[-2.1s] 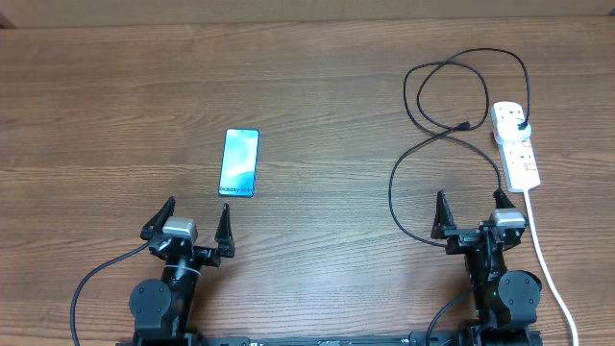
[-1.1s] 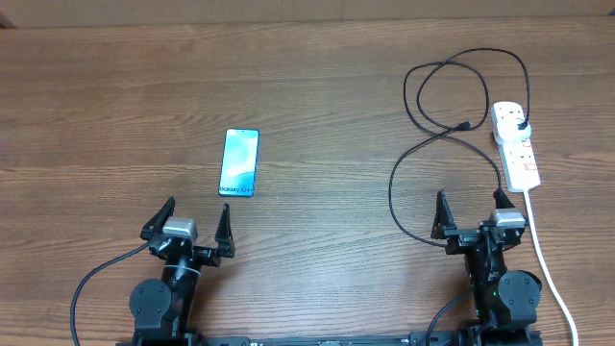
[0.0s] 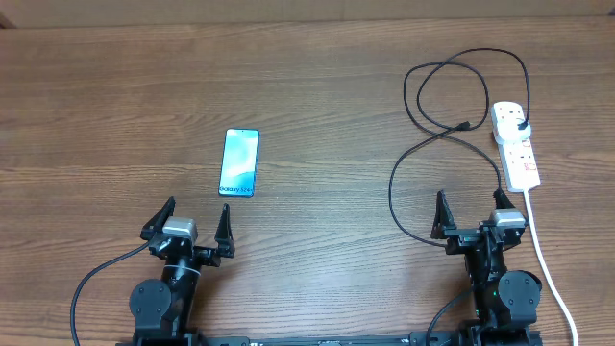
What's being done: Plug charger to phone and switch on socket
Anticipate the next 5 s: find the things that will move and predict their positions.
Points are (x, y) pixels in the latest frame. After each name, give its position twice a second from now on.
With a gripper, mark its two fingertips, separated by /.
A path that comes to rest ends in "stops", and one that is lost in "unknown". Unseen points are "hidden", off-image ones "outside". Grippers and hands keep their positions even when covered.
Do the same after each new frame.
robot's left gripper: (174, 200)/(225, 206) (174, 200)/(225, 206) (180, 200)/(230, 208) (181, 206)/(230, 213) (166, 178)/(218, 177) (191, 141)/(247, 138) (217, 149)/(266, 150) (221, 161)/(266, 165) (210, 159)/(254, 162) (215, 153)/(257, 156) (219, 165)/(260, 167)

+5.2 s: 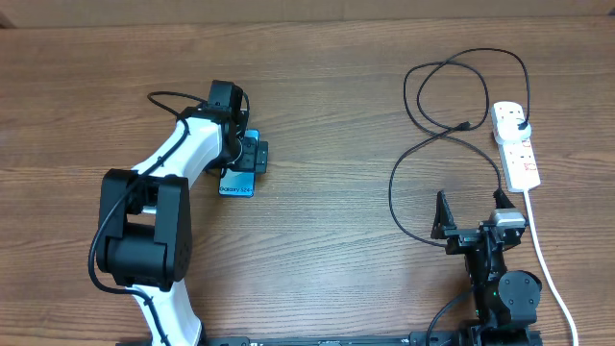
robot's left gripper: (220, 163)/(261, 165) (220, 163)/(260, 164) (219, 166)/(259, 166) (220, 167)/(257, 167) (223, 165)/(255, 165) (224, 168)/(255, 169) (224, 181)/(258, 179) (223, 177)/(264, 172) (222, 177)/(264, 171) (219, 170)/(261, 170) (221, 170)/(260, 170)

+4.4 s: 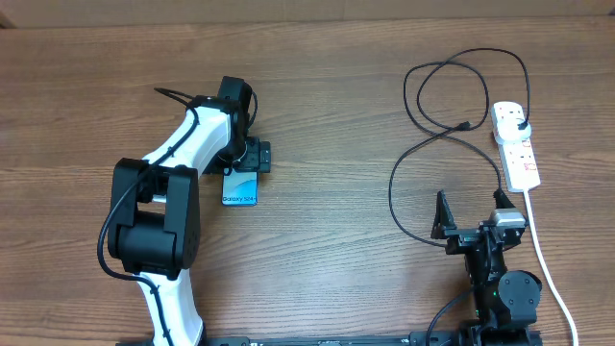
blue-screen smartphone: (241, 171) (241, 171) (242, 171) (244, 173) (246, 177) (250, 181) (252, 174) (278, 177) (311, 167) (335, 157) (339, 153)
robot's left gripper: (219, 171)/(261, 170) (220, 170)/(261, 170) (228, 170)/(262, 171) (230, 170)/(261, 171) (232, 177)/(264, 178) (236, 183)/(267, 183) (238, 176)/(270, 176) (267, 177)/(295, 175) (308, 168)/(326, 160) (333, 160)/(341, 144) (337, 155)/(342, 133)

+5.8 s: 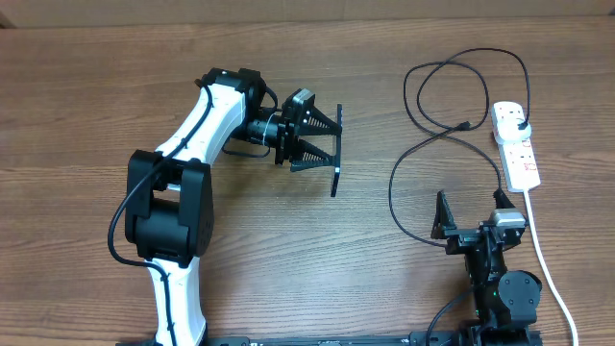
robot's left gripper: (334, 156)/(339, 129) (334, 156)/(339, 129) (334, 156)/(339, 129) (334, 156)/(339, 129) (334, 156)/(339, 129) (334, 156)/(339, 129) (334, 156)/(339, 129) (334, 156)/(339, 129) (334, 156)/(339, 129) (332, 154)/(337, 127) (314, 154)/(320, 116)
robot's right gripper: (443, 193)/(496, 191) (424, 200)/(459, 193) (423, 201)/(449, 192) (418, 198)/(455, 188) (348, 211)/(389, 191) (295, 209)/(345, 187) (297, 202)/(347, 183) (311, 174)/(348, 166) (322, 166)/(340, 163) (335, 162)/(339, 162) (334, 163)/(334, 163)

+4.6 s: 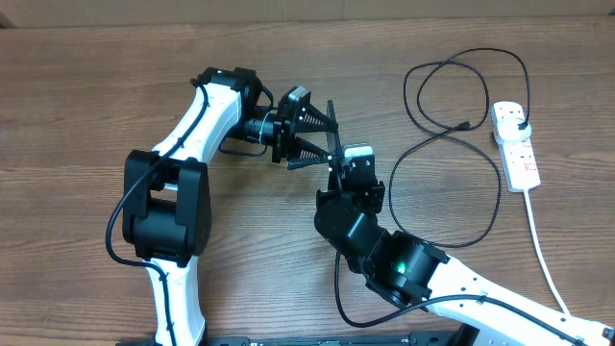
blue-screen smartphone: (335, 146) (334, 147) (374, 155) (408, 162) (379, 160) (346, 164) (316, 173) (304, 177) (302, 181) (304, 183) (304, 193)
robot's left gripper: (332, 154)/(337, 125) (302, 151)/(308, 113) (237, 140)/(245, 122) (173, 213)/(224, 212) (213, 181)/(239, 164) (275, 184)/(280, 155) (294, 187)/(297, 148) (302, 190)/(303, 148) (305, 176)/(304, 164) (309, 173)/(309, 172) (307, 181)/(307, 181)
robot's right gripper: (336, 162)/(339, 162) (336, 162)/(337, 162) (420, 193)/(420, 193) (416, 171)/(416, 171) (389, 169)/(389, 169) (359, 174)/(359, 174) (328, 173)/(328, 173) (317, 183)/(317, 183) (316, 185)/(316, 186) (319, 183)/(319, 184) (350, 183)/(362, 219)

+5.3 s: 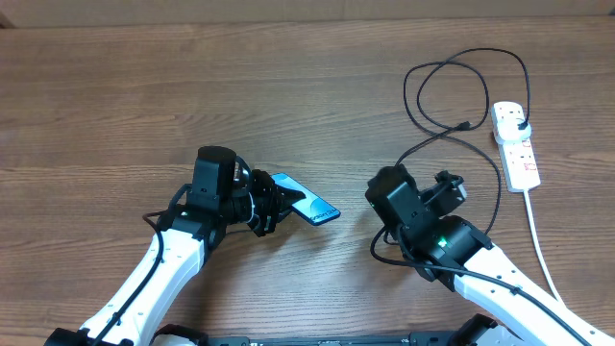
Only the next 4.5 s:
black charger cable: (459, 136) (459, 136) (459, 136) (459, 136) (459, 139) (458, 145) (457, 151) (459, 151) (460, 154) (460, 158)
robot's right gripper: (387, 174)/(411, 214) (409, 160)/(437, 190) (437, 126)/(457, 153) (424, 130)/(439, 148) (422, 150)/(422, 150) (418, 169)/(418, 169) (371, 179)/(400, 188) (373, 155)/(412, 167) (369, 192)/(412, 202) (395, 197)/(440, 208)

